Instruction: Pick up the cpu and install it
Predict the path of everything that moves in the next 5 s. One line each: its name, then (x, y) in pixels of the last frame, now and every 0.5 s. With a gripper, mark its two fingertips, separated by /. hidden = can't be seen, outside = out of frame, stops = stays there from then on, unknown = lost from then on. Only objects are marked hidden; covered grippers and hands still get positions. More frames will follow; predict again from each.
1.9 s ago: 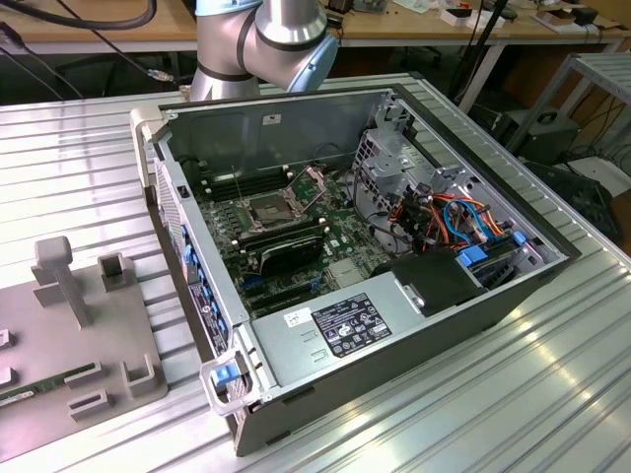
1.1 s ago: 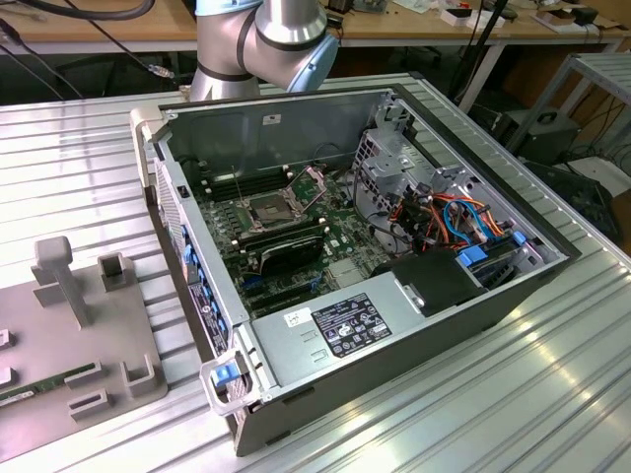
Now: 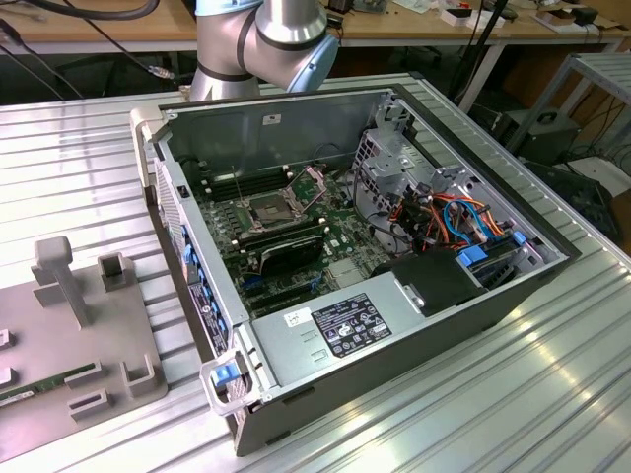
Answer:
gripper: outside outside outside outside outside outside outside outside outside outside (5, 246)/outside

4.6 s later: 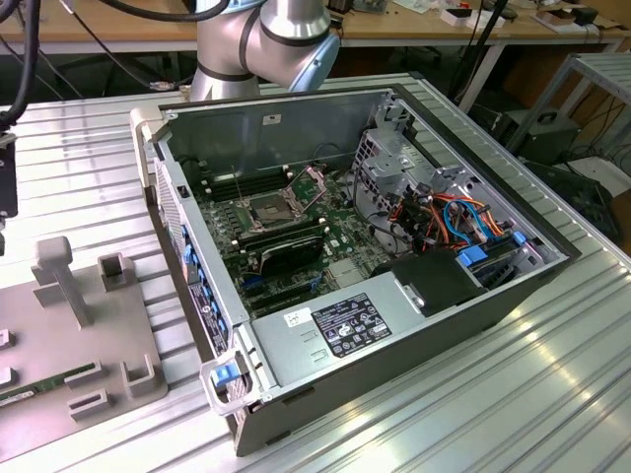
square silver CPU chip: hidden hidden (1, 253) (4, 250) (8, 248) (14, 246) (16, 245) (16, 245) (34, 241) (80, 231) (92, 228)
gripper: outside (8, 246)/outside (21, 243)/outside (32, 241)/outside (41, 239)/outside (48, 237)/outside (49, 237)/outside (49, 237)/outside (63, 234)/(2, 246) (117, 222)/(62, 233) (124, 221)/(69, 231)

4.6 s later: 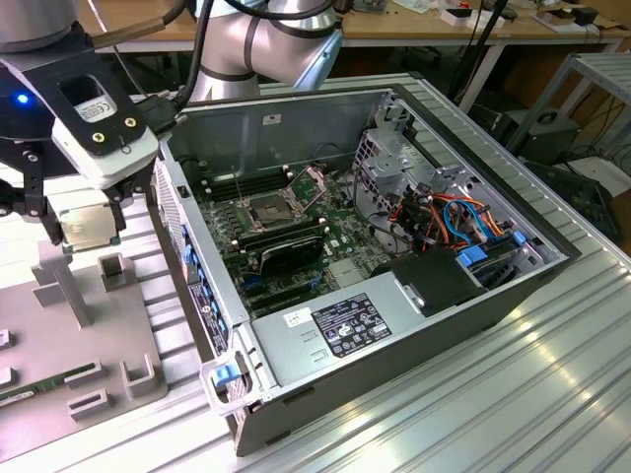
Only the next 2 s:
square silver CPU chip: (89, 229) (92, 228) (96, 227) (100, 226) (104, 225)
gripper: (119, 222)/(64, 233) (126, 220)/(72, 231) (131, 219)/(77, 230) stops

